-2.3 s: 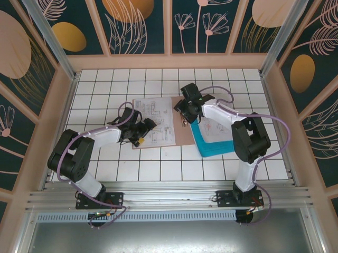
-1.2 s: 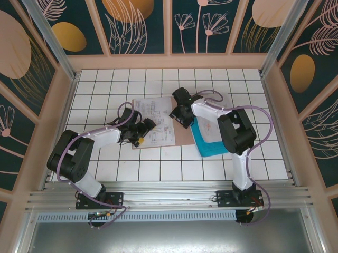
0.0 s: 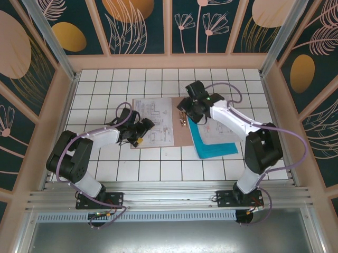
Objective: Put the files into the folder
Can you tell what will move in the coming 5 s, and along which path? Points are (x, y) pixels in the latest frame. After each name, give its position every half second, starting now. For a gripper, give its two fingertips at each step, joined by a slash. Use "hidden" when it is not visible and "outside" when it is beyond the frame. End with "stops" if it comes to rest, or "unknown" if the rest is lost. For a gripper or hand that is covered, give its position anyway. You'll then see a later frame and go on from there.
white printed sheet: (218, 119) (217, 118) (215, 116) (215, 117) (215, 117) (215, 117) (214, 118) (213, 119) (213, 119) (213, 119) (211, 122)
robot's left gripper: (142, 139)/(152, 127) (141, 139)/(152, 127) (141, 139)/(151, 128) (140, 139)/(151, 127) (140, 139)/(150, 127) (140, 139)/(150, 127) (139, 139)/(150, 127) (143, 132)/(154, 122) (180, 148)/(190, 142) (195, 156)/(197, 154) (195, 154)/(197, 152)
robot's right gripper: (181, 109)/(190, 117) (171, 115)/(179, 124) (170, 96)/(176, 104) (171, 93)/(177, 101) (173, 112)/(181, 123) (167, 98)/(174, 109) (167, 91)/(173, 101) (185, 91)/(191, 101) (204, 112)/(209, 123) (203, 115)/(209, 125) (203, 121)/(208, 131)

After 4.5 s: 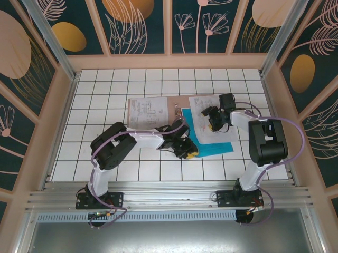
white printed sheet: (213, 119) (211, 122) (210, 126) (208, 129) (209, 130) (203, 125) (201, 121) (200, 119) stops
robot's left gripper: (195, 156)/(197, 154) (195, 154)/(197, 152) (194, 153)/(200, 148) (193, 153)/(199, 149) (195, 151)/(195, 151) (189, 146)/(189, 145) (187, 140)/(187, 139) (185, 139)/(185, 139) (185, 136)/(185, 136) stops
robot's right gripper: (203, 115)/(209, 125) (203, 121)/(208, 131) (201, 126)/(207, 136) (199, 129)/(205, 139) (198, 129)/(204, 139) (202, 111)/(210, 123) stops

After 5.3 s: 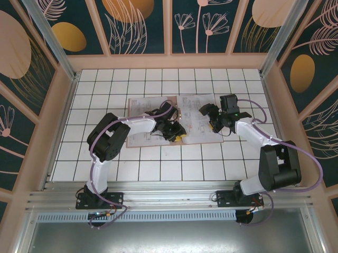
white printed sheet: (200, 119) (200, 119) (200, 119) (200, 119) (200, 119) (200, 119) (200, 119) (202, 117) (205, 115) stops
robot's left gripper: (181, 138)/(184, 136) (177, 136)/(184, 131) (153, 132)/(156, 130) (145, 137)/(148, 134) (145, 137)/(148, 134) (145, 137)/(148, 134) (146, 137)/(148, 134) (148, 137)/(151, 135) (155, 138)/(157, 136) stops
robot's right gripper: (201, 112)/(209, 124) (199, 112)/(207, 123) (181, 101)/(189, 108) (172, 94)/(181, 100) (167, 96)/(176, 102) (166, 98)/(175, 103) (172, 103)/(181, 109) (188, 113)/(192, 123) (186, 109)/(188, 118) (181, 111)/(183, 116) (182, 114)/(183, 117)

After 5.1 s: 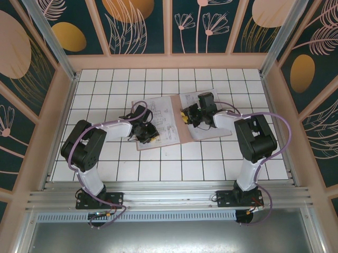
robot's right gripper: (182, 114)/(183, 117) (182, 115)/(183, 117) (184, 118)/(184, 118) (186, 120)/(186, 120) (187, 122)/(187, 122) (188, 124)/(188, 124) (188, 125)/(188, 125) (188, 126)/(188, 127) (187, 127)/(187, 128) (187, 126)/(187, 126) (183, 117)/(186, 121)

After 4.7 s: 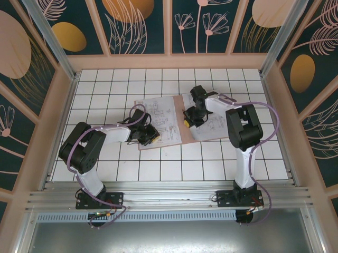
robot's left gripper: (156, 138)/(158, 137) (156, 138)/(158, 137) (156, 138)/(158, 137) (156, 138)/(158, 137) (157, 138)/(158, 137) (164, 142)/(166, 141) stops
robot's right gripper: (187, 125)/(187, 126) (183, 114)/(186, 119) (186, 113)/(189, 119) (185, 116)/(186, 118) (187, 119)/(187, 119) (192, 121)/(192, 121) (193, 122)/(193, 122) (194, 123)/(194, 123) (194, 123)/(194, 124) (192, 123)/(193, 124) (191, 120)/(194, 124)

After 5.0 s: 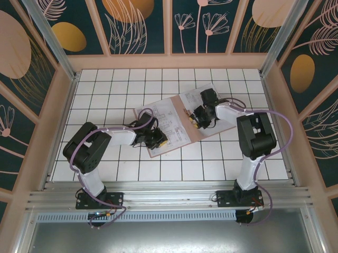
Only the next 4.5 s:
pinkish-brown clip folder: (185, 119) (181, 119) (179, 119) (178, 120) (178, 120) (178, 119) (178, 117) (179, 115) (172, 111) (163, 107)
white printed sheet: (209, 111) (206, 113) (204, 116) (203, 118) (203, 118) (203, 118) (204, 118) (204, 117) (193, 114) (180, 110)
robot's left gripper: (165, 142)/(166, 141) (158, 140)/(160, 138) (147, 136)/(156, 130) (132, 136)/(142, 128) (128, 138)/(138, 130) (131, 137)/(140, 129) (133, 129)/(140, 123) (143, 123)/(143, 123) (136, 118)/(136, 118) (132, 110)/(132, 110)
robot's right gripper: (191, 120)/(194, 124) (187, 124)/(190, 128) (179, 130)/(183, 133) (178, 132)/(182, 135) (178, 133)/(182, 136) (178, 133)/(182, 136) (179, 132)/(183, 135) (177, 130)/(183, 134) (198, 111)/(204, 118) (202, 121)/(207, 127)

